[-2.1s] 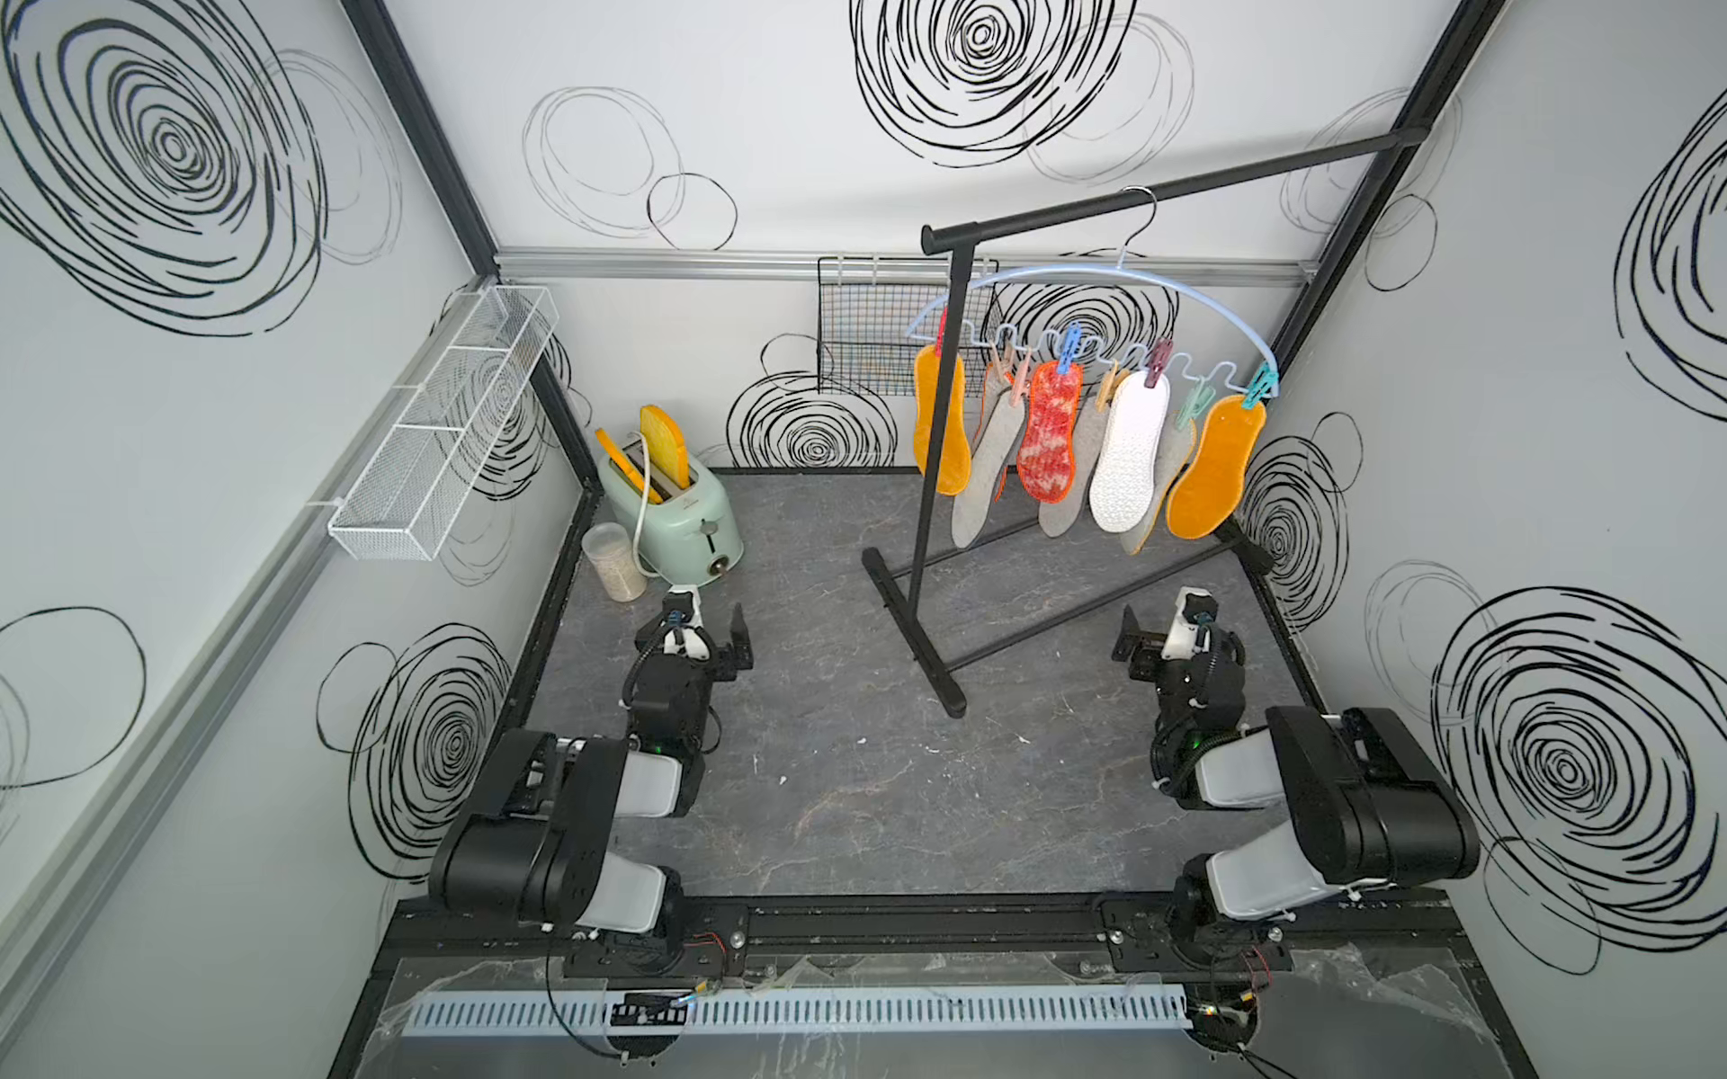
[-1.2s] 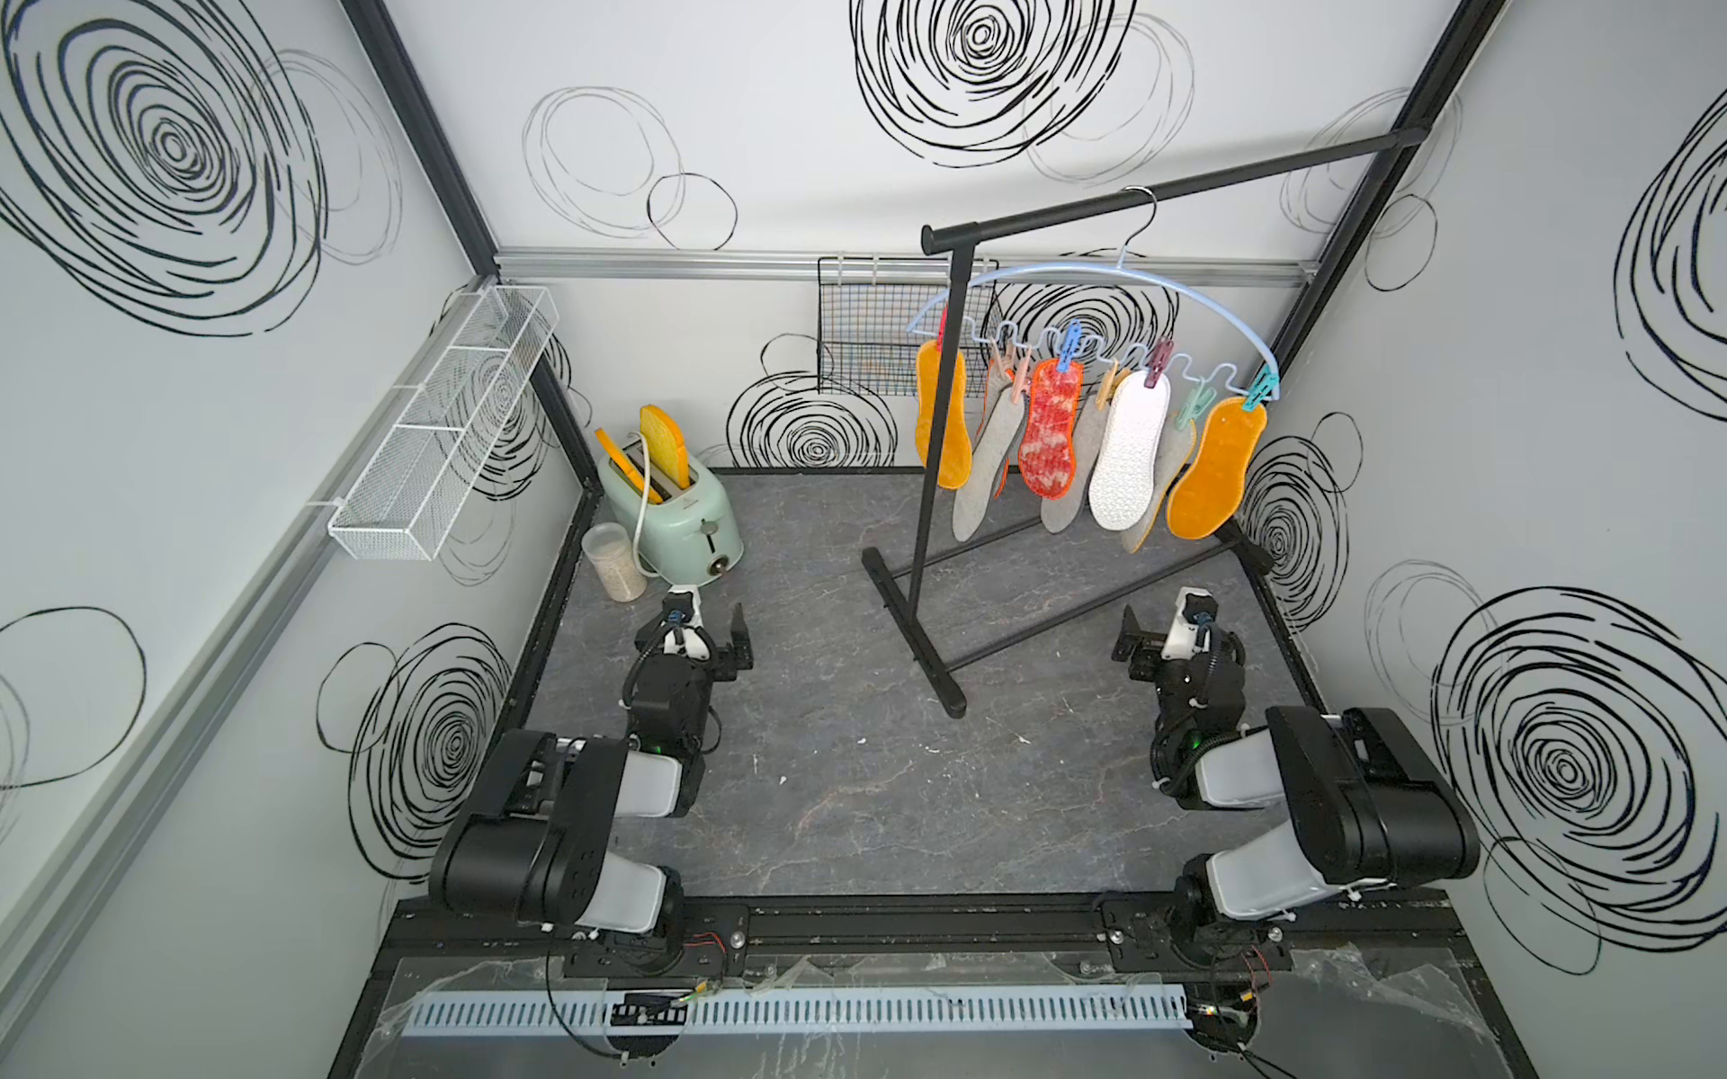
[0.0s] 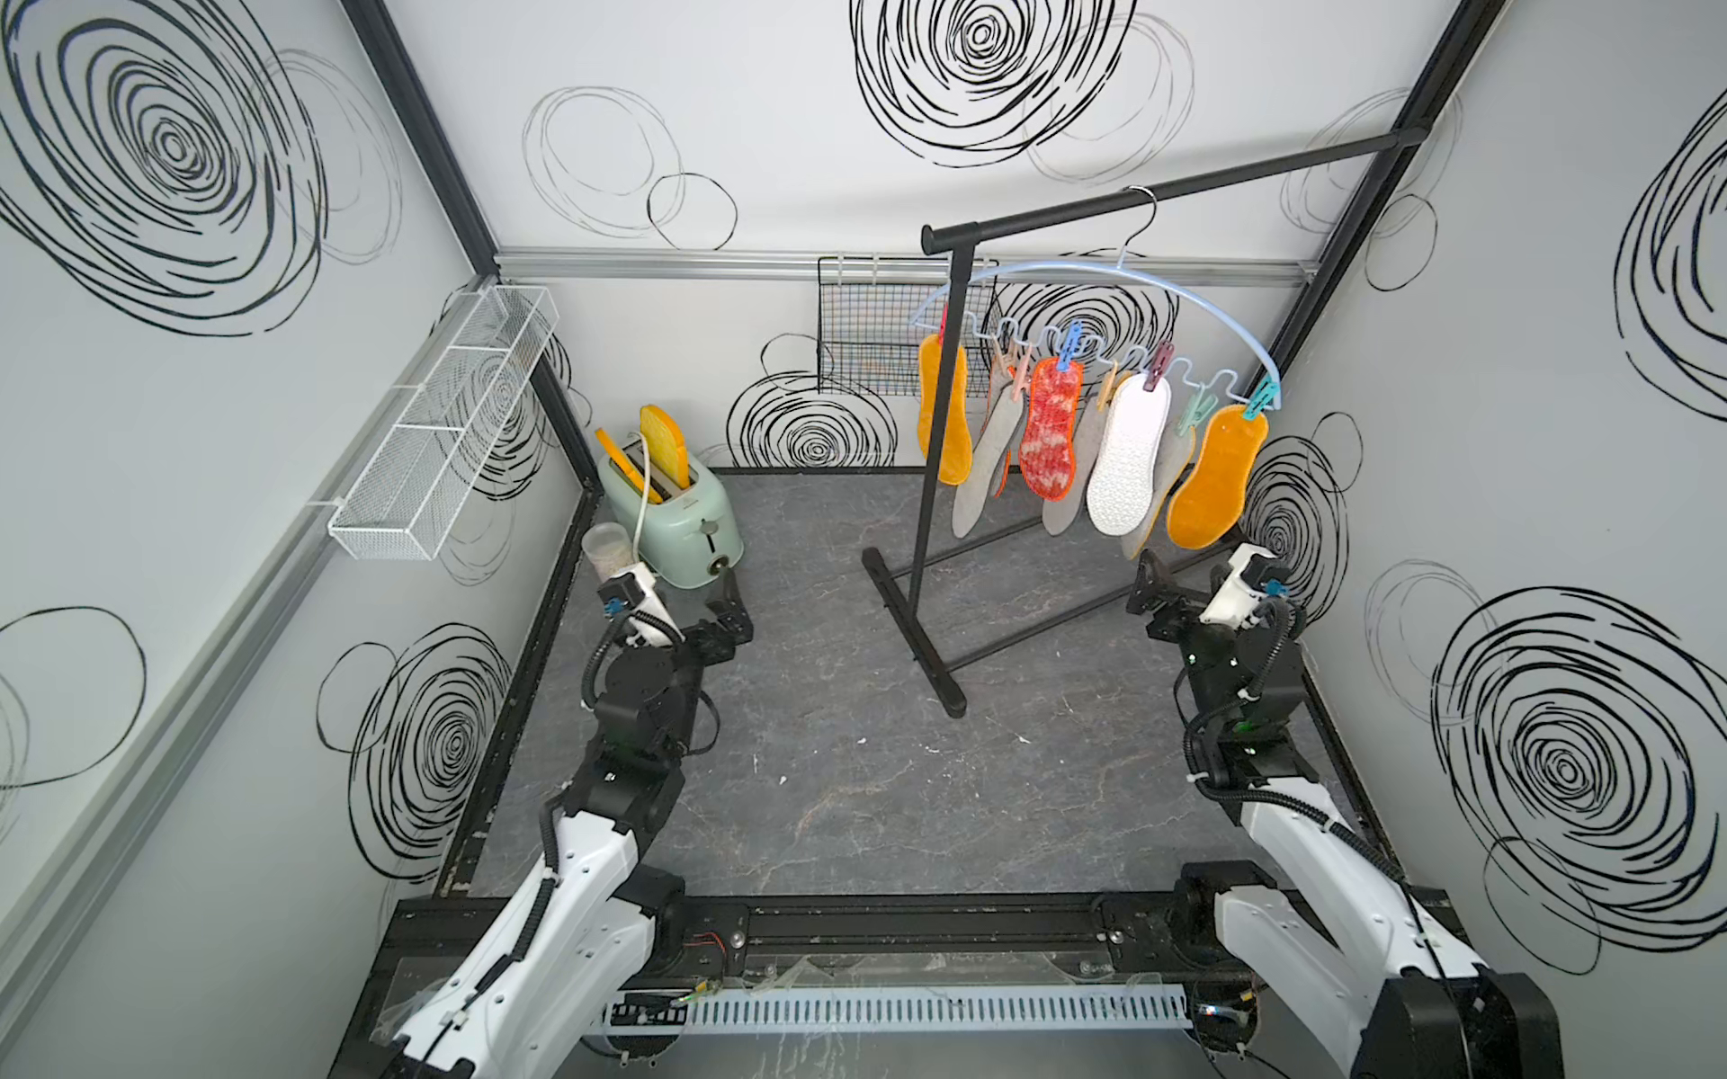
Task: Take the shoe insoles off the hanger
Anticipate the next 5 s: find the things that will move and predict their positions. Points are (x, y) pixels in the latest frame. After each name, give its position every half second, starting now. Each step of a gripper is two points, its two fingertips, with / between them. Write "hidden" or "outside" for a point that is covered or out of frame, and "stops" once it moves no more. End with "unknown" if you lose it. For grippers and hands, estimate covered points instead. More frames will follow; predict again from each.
black clothes rack: (1112, 421) (1112, 421) (1112, 421) (1099, 420) (1013, 421) (954, 427) (942, 434) (963, 432) stops
light blue clip hanger: (1106, 321) (1107, 322) (1109, 323) (1104, 323) (1018, 324) (943, 335) (909, 351) (958, 343) (915, 340) (955, 343) (928, 337)
grey and orange insole: (1160, 488) (1160, 489) (1160, 490) (1159, 492) (1085, 494) (1015, 513) (985, 539) (1042, 513) (971, 529) (1039, 518) (993, 518)
robot's left gripper: (665, 591)/(731, 571) (872, 483)/(946, 508) (903, 443)/(969, 464) (913, 426)/(943, 436) (825, 444)/(839, 448) (732, 475)/(746, 479) (763, 482)/(774, 490) (780, 469)/(789, 478) (705, 474)/(770, 500) (771, 618)/(818, 637) (958, 613)/(1028, 644)
robot's right gripper: (1142, 554)/(1208, 569) (1107, 607)/(1166, 616) (1099, 614)/(1156, 620) (1093, 619)/(1149, 626) (1086, 624)/(1139, 629) (1080, 628)/(1132, 629) (1084, 633)/(1138, 633) (1085, 638)/(1139, 635) (1076, 642)/(1128, 635) (1101, 582)/(1157, 562) (1160, 535)/(1235, 545)

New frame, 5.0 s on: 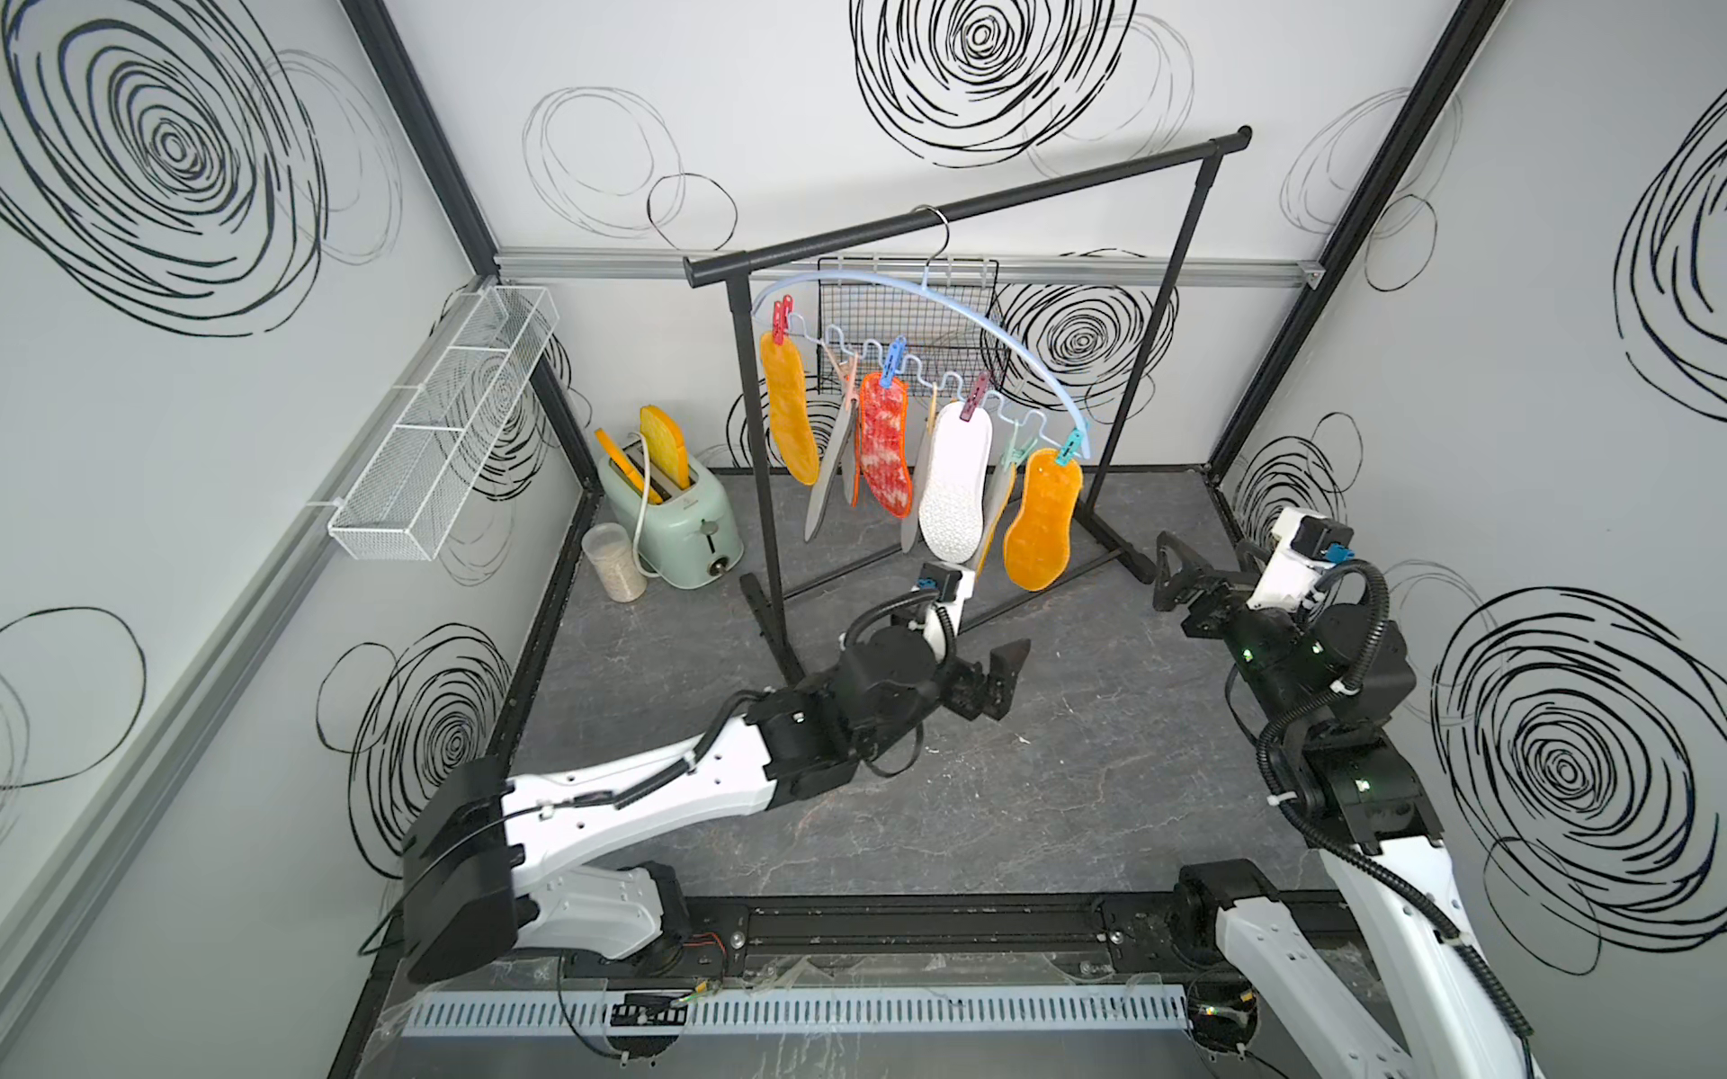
black clothes rack: (961, 432) (961, 432) (961, 432) (961, 432) (961, 432) (961, 432) (962, 432) (966, 432) (991, 446) (1008, 465) (972, 490)
light blue clip hanger: (928, 337) (942, 342) (931, 341) (926, 340) (936, 340) (927, 340) (935, 342) (941, 340) (982, 348) (1003, 365) (929, 404)
grey and orange insole: (993, 518) (1020, 522) (1009, 513) (1007, 503) (1029, 500) (1009, 509) (1007, 530) (997, 534) (1048, 541) (1067, 563) (953, 630)
robot's left gripper: (958, 613)/(1028, 644) (1048, 567)/(1134, 581) (1029, 520)/(1102, 519) (1032, 540)/(1088, 544) (928, 621)/(993, 642) (743, 635)/(814, 636) (722, 637)/(791, 632) (705, 630)/(771, 617) (718, 620)/(779, 609) (748, 604)/(807, 595) (718, 579)/(772, 562)
robot's right gripper: (1160, 535)/(1235, 545) (1192, 523)/(1254, 553) (1193, 523)/(1254, 551) (1188, 523)/(1248, 549) (1164, 511)/(1222, 534) (1130, 436)/(1187, 435) (1117, 392)/(1163, 383) (1121, 384)/(1141, 379) (1192, 422)/(1201, 421) (1209, 476)/(1220, 478) (1187, 522)/(1200, 525)

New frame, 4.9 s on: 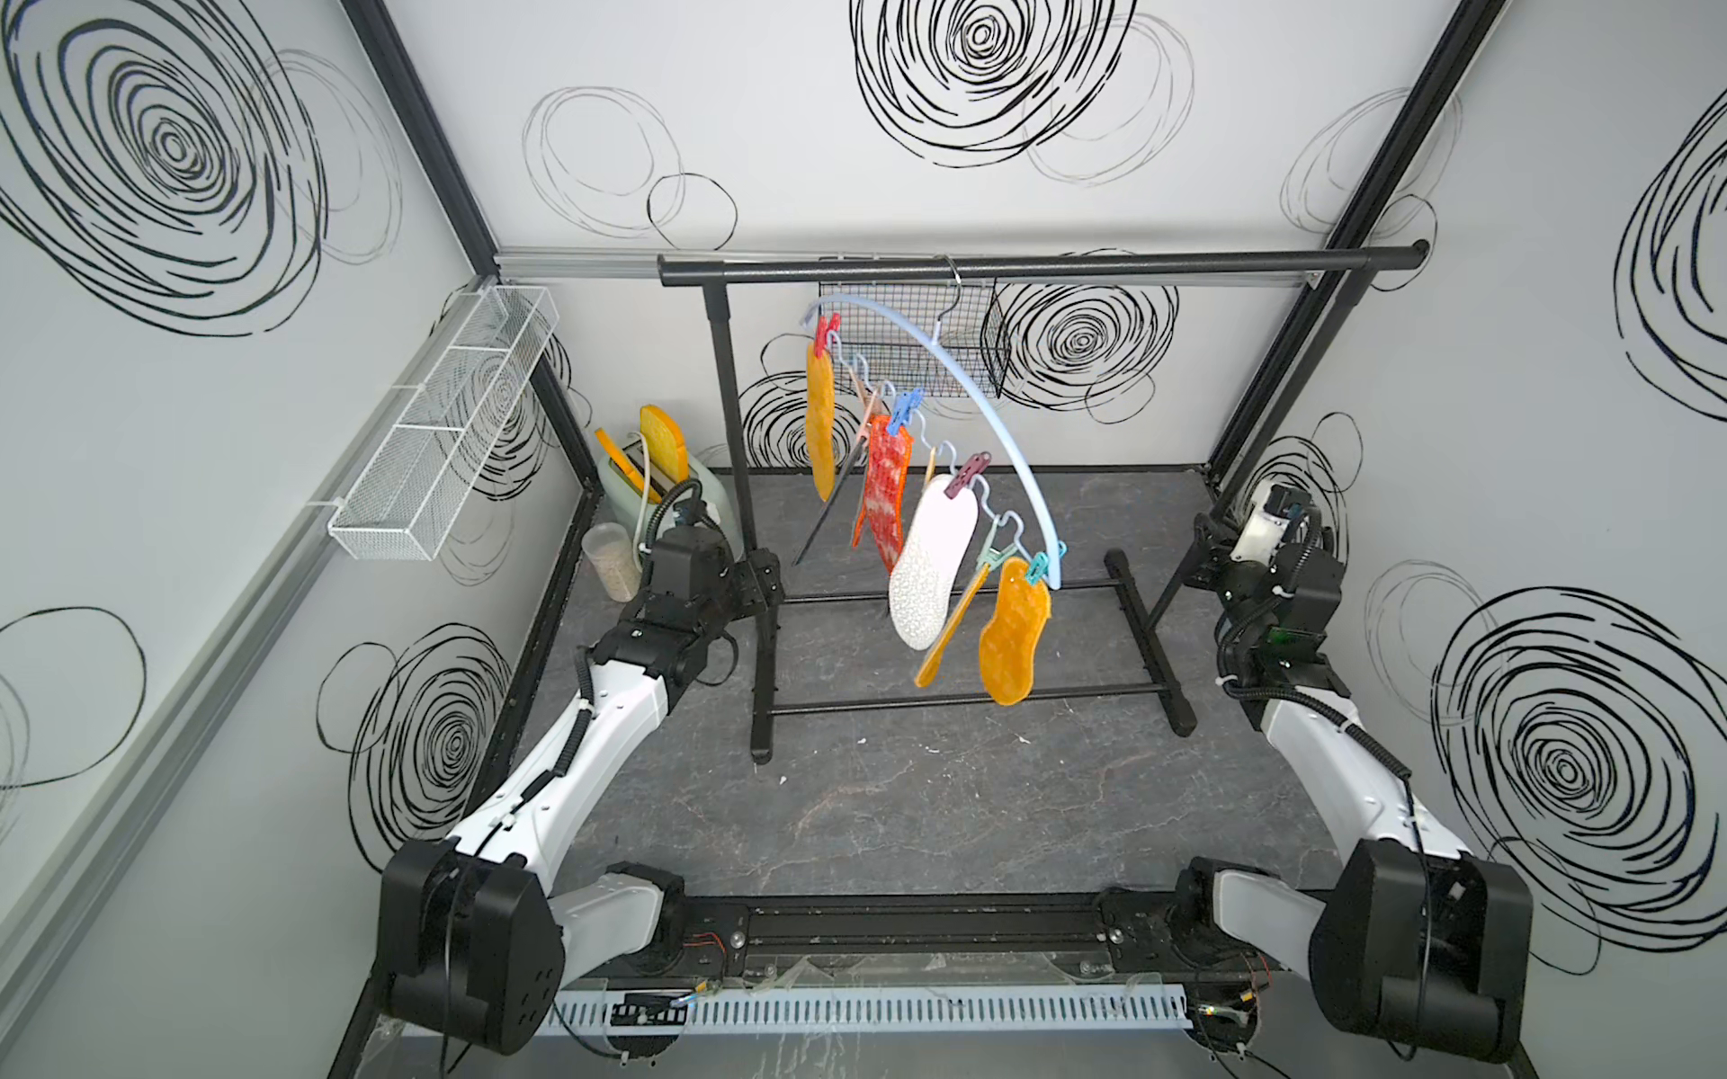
black clothes rack: (982, 488) (934, 496) (925, 497) stops
light blue clip hanger: (936, 399) (901, 421) (890, 422) (878, 423) (863, 418) (852, 426) (861, 422) (855, 422) stops
grey and orange insole: (953, 626) (953, 645) (942, 647) (932, 649) (916, 625) (888, 643) (915, 639) (891, 632) (866, 633) (861, 639) (847, 620)
robot's left gripper: (721, 577)/(776, 561) (689, 566)/(742, 544) (671, 573)/(726, 548) (637, 592)/(699, 567) (701, 626)/(754, 624) (897, 746)/(963, 807) (889, 666)/(970, 684) (887, 652)/(910, 656) (840, 637)/(848, 639) (848, 647)/(852, 650) (829, 628)/(834, 629)
robot's right gripper: (1196, 517)/(1209, 519) (1149, 530)/(1162, 531) (1109, 539)/(1162, 549) (1126, 564)/(1188, 573) (1117, 617)/(1172, 619) (1104, 637)/(1157, 638) (1094, 641)/(1149, 638) (1094, 642)/(1149, 638) (1083, 625)/(1130, 614) (1071, 624)/(1102, 597) (1003, 636)/(1013, 568)

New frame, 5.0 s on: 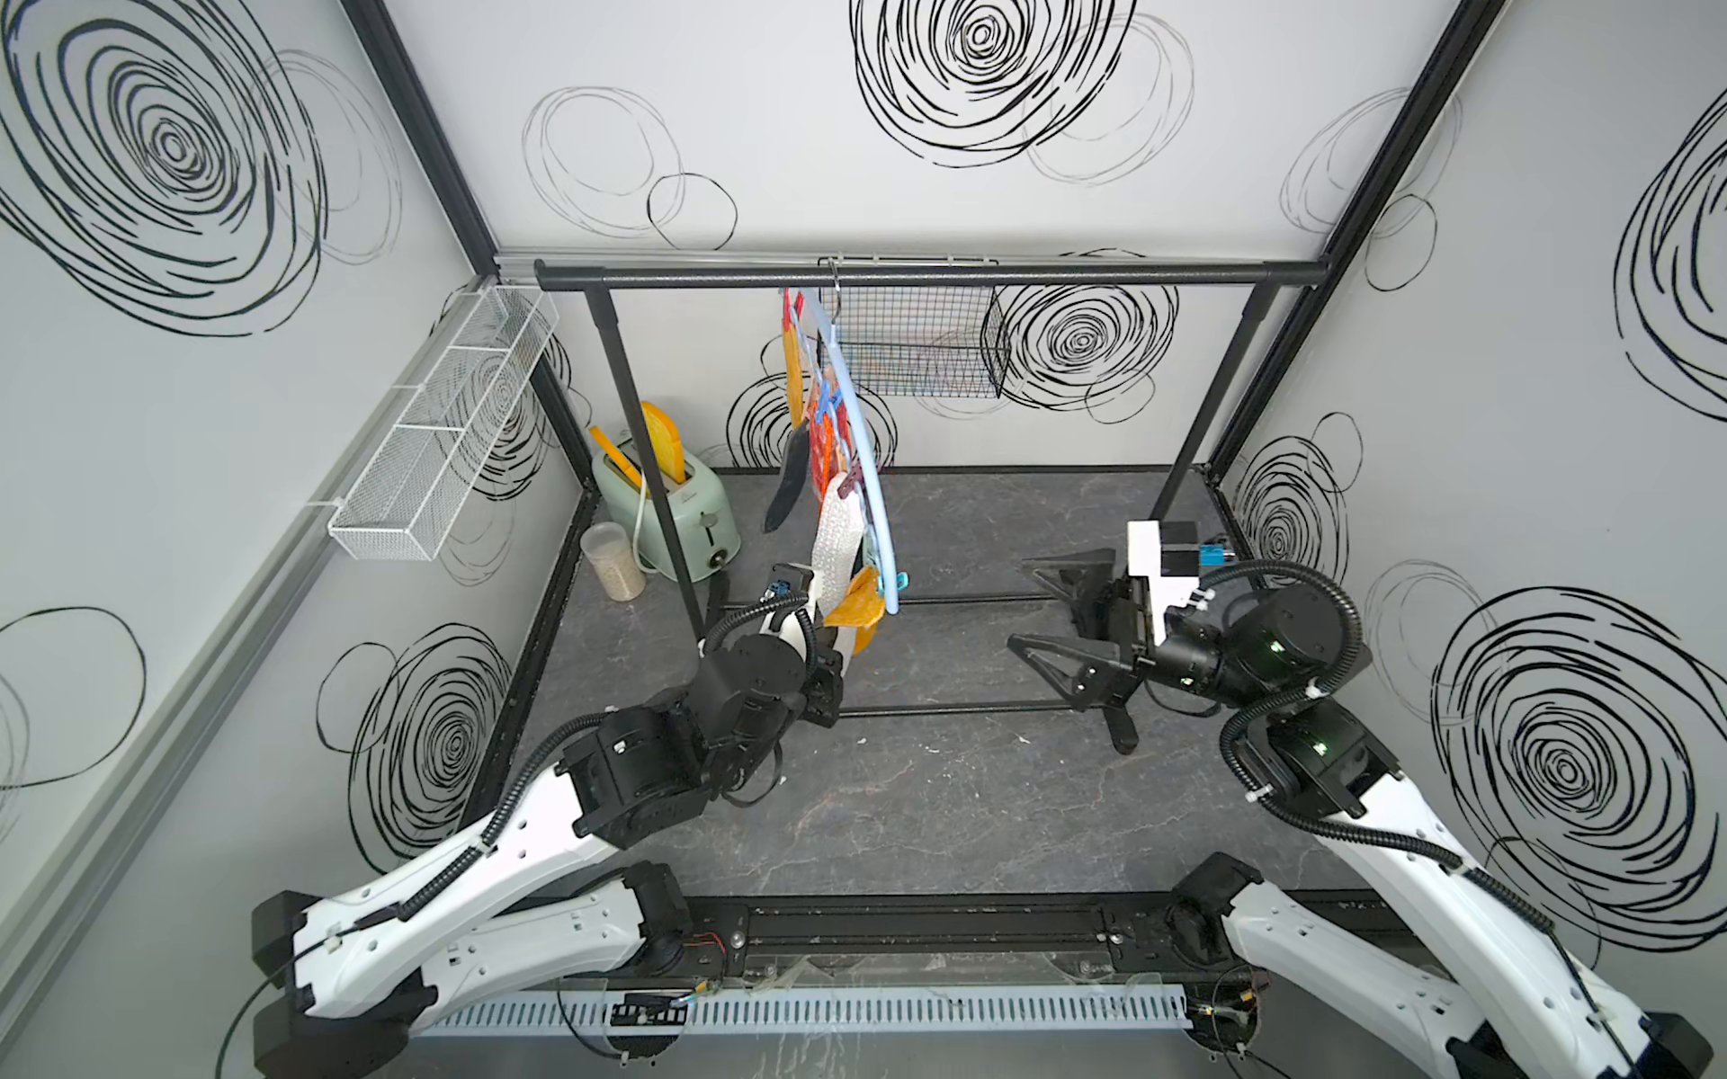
grey and orange insole: (847, 620) (853, 626) (850, 626) (847, 626) (843, 624) (834, 613) (829, 605) (820, 602) (807, 602) (793, 602) (774, 564)
robot's left gripper: (829, 628)/(834, 629) (832, 626)/(837, 627) (832, 626)/(837, 628) (829, 626)/(834, 628) (824, 626)/(829, 628) (814, 619)/(820, 621) (808, 609)/(814, 611) (789, 575)/(796, 577) (738, 556)/(745, 557) (753, 590)/(760, 592) (743, 569)/(751, 571)
robot's right gripper: (1003, 636)/(1013, 568) (908, 613)/(922, 553) (894, 599)/(904, 541) (885, 577)/(895, 520) (905, 572)/(904, 512) (896, 565)/(892, 507) (891, 529)/(890, 479) (935, 508)/(952, 463) (948, 531)/(970, 494) (938, 554)/(959, 515) (947, 572)/(969, 528)

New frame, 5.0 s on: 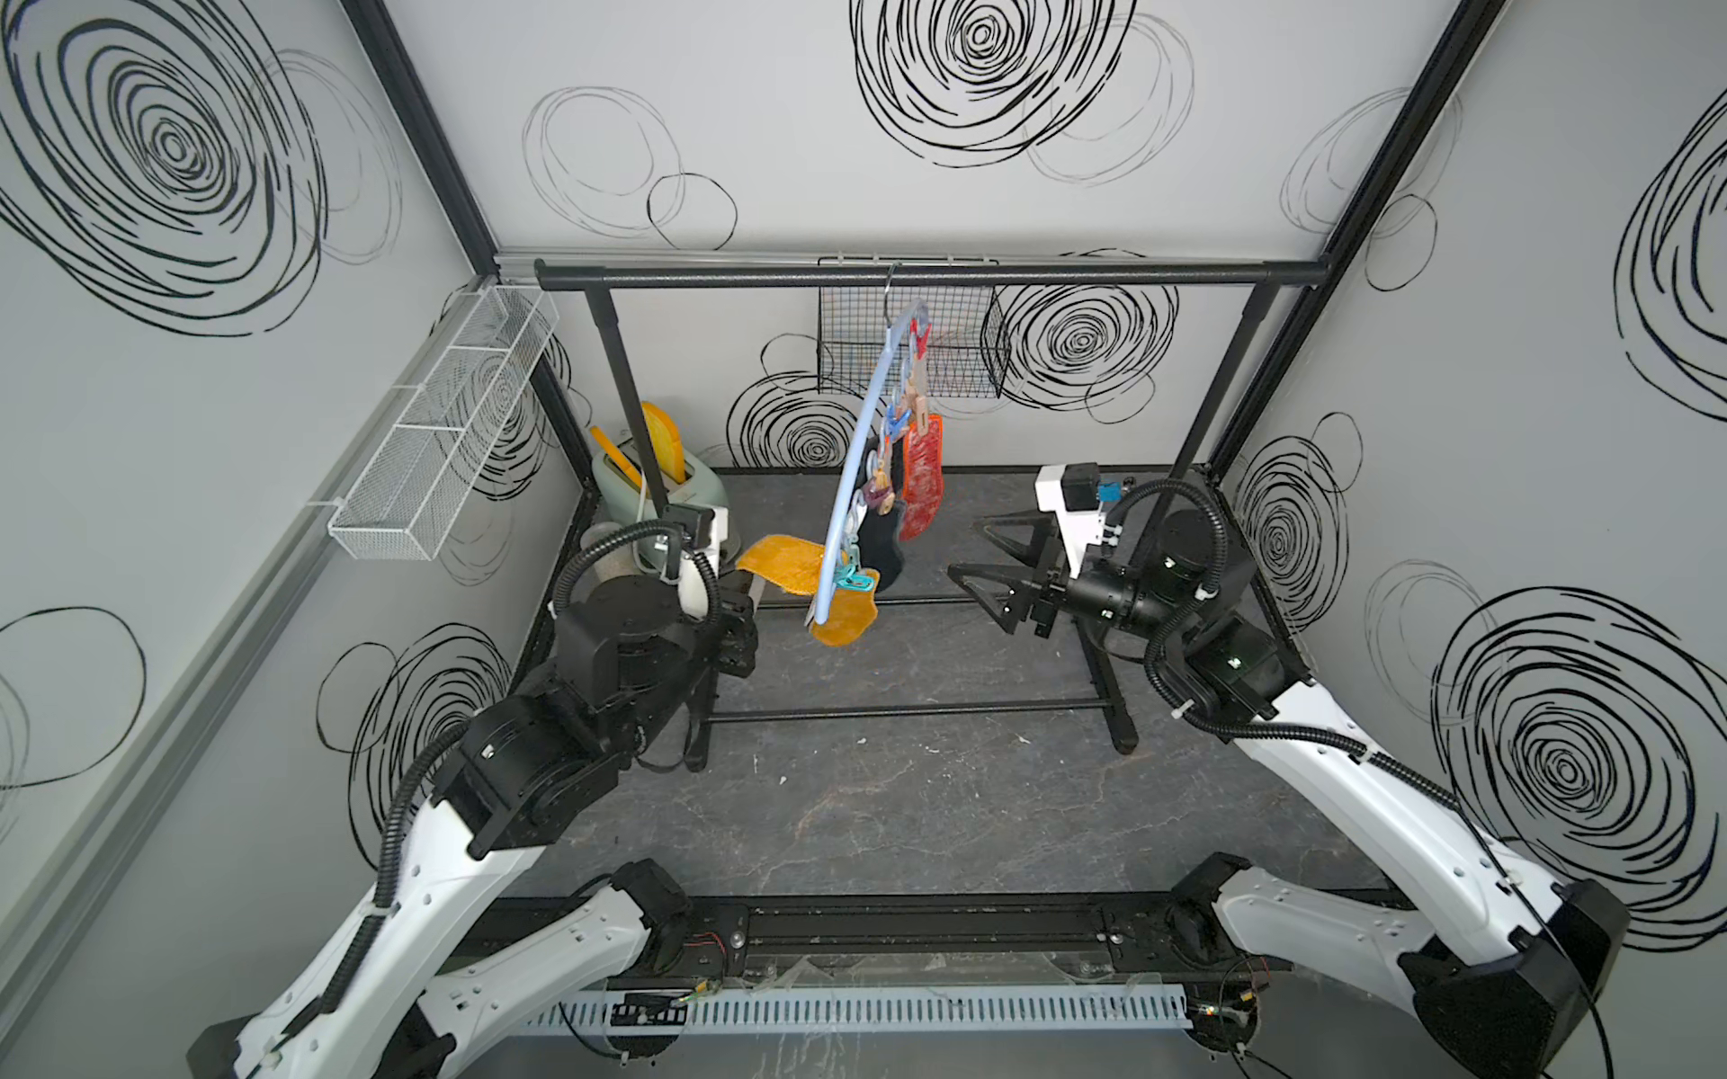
grey and orange insole: (774, 564) (769, 561) (766, 558) (764, 558) (764, 558) (757, 578) (769, 671) (810, 748) (825, 740) (821, 734) (829, 709)
robot's left gripper: (743, 569)/(751, 571) (736, 561)/(746, 563) (732, 559)/(742, 561) (730, 560)/(740, 562) (729, 561)/(739, 563) (728, 589)/(737, 591) (757, 670)/(763, 671) (798, 724)/(802, 724) (801, 744)/(805, 742) (799, 737)/(802, 735) (812, 714)/(815, 713)
robot's right gripper: (947, 572)/(969, 528) (923, 645)/(932, 564) (866, 611)/(863, 550) (834, 612)/(826, 577) (834, 597)/(830, 580) (833, 596)/(830, 582) (834, 606)/(827, 574) (847, 616)/(837, 548) (912, 641)/(925, 559) (968, 715)/(1001, 634) (1021, 658)/(1063, 638)

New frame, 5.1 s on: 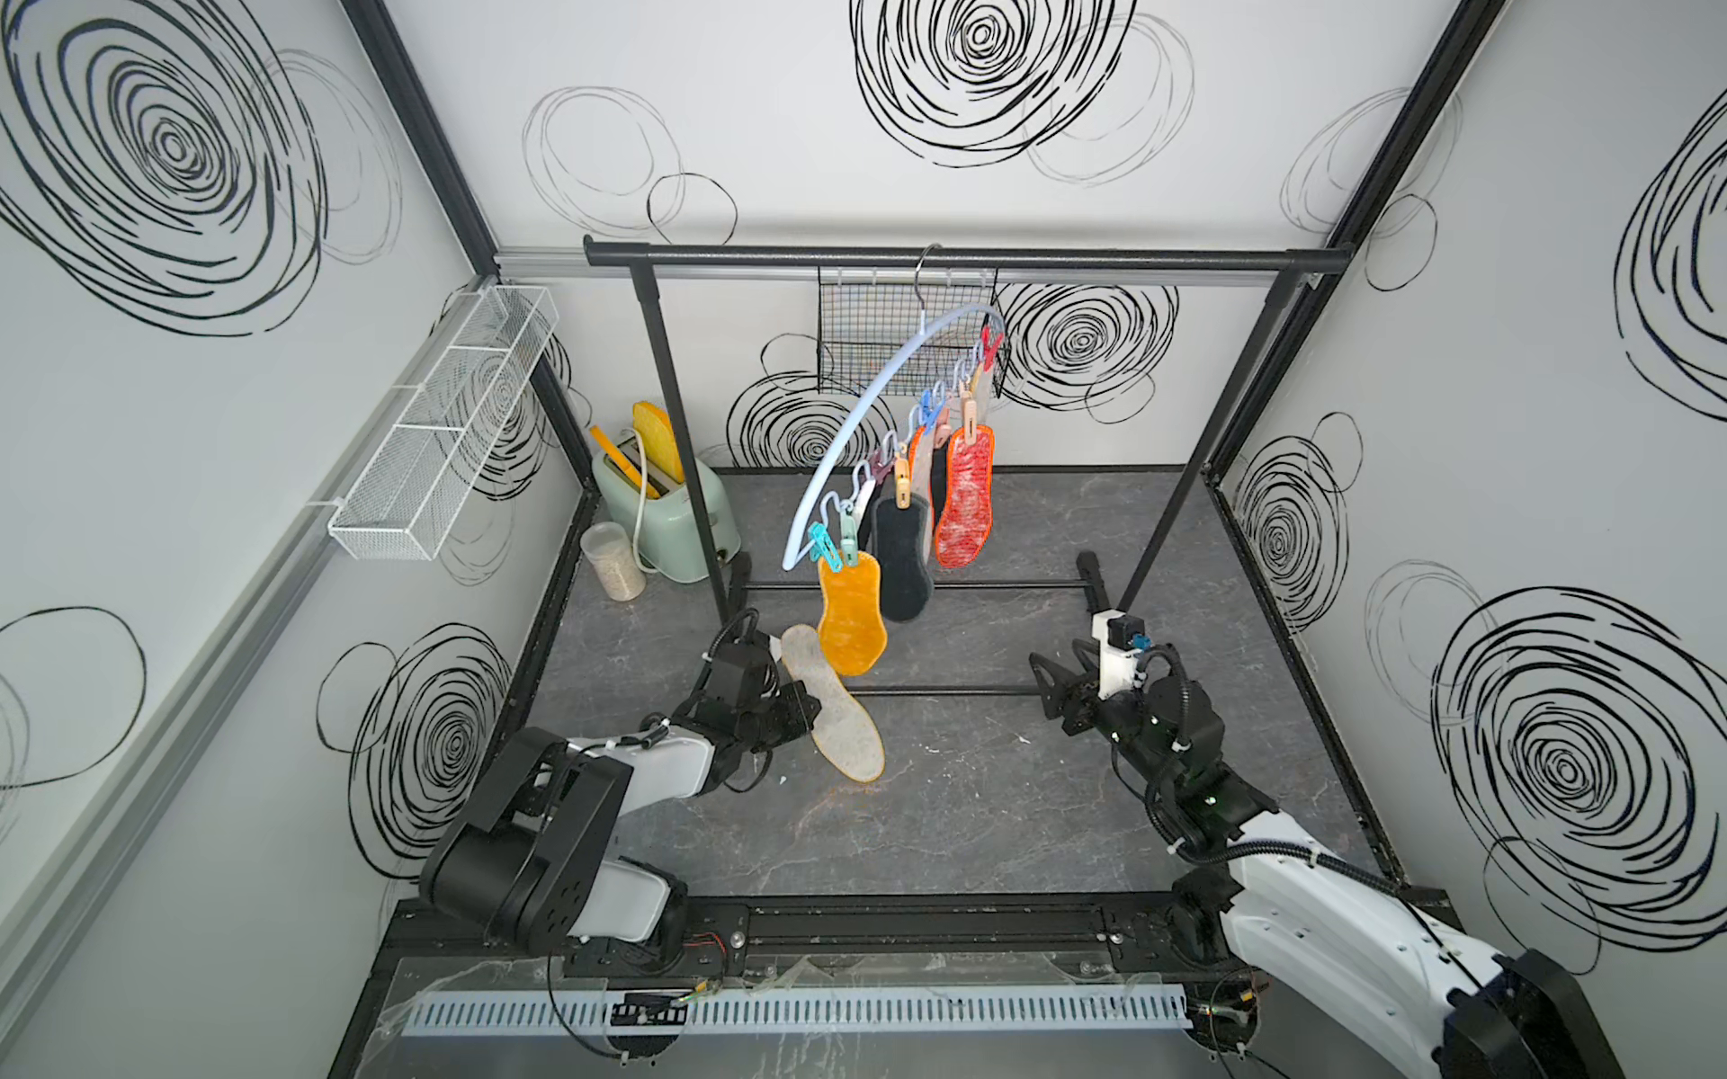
black clothes rack: (936, 480) (949, 461) (948, 446) (936, 429) stops
light blue clip hanger: (888, 421) (895, 394) (888, 376) (896, 359) stops
grey and orange insole: (831, 704) (833, 673) (835, 650) (831, 629) (861, 661) (947, 769) (1071, 747) stops
robot's left gripper: (814, 707)/(817, 706) (818, 680)/(821, 678) (822, 657)/(825, 655) (818, 635)/(821, 634) (848, 663)/(851, 662) (937, 762)/(939, 762) (1060, 741)/(1063, 741) (1037, 743)/(1068, 741) (894, 748)/(925, 749) (795, 575)/(835, 582) (768, 511)/(813, 534)
robot's right gripper: (1029, 659)/(1069, 647) (1030, 686)/(1061, 687) (1019, 678)/(1049, 682) (1003, 641)/(1029, 645) (1016, 622)/(1046, 625) (1050, 615)/(1082, 620) (1083, 615)/(1115, 624) (1086, 616)/(1118, 625) (1078, 617)/(1109, 625) (1002, 563)/(1028, 546) (989, 555)/(1015, 533)

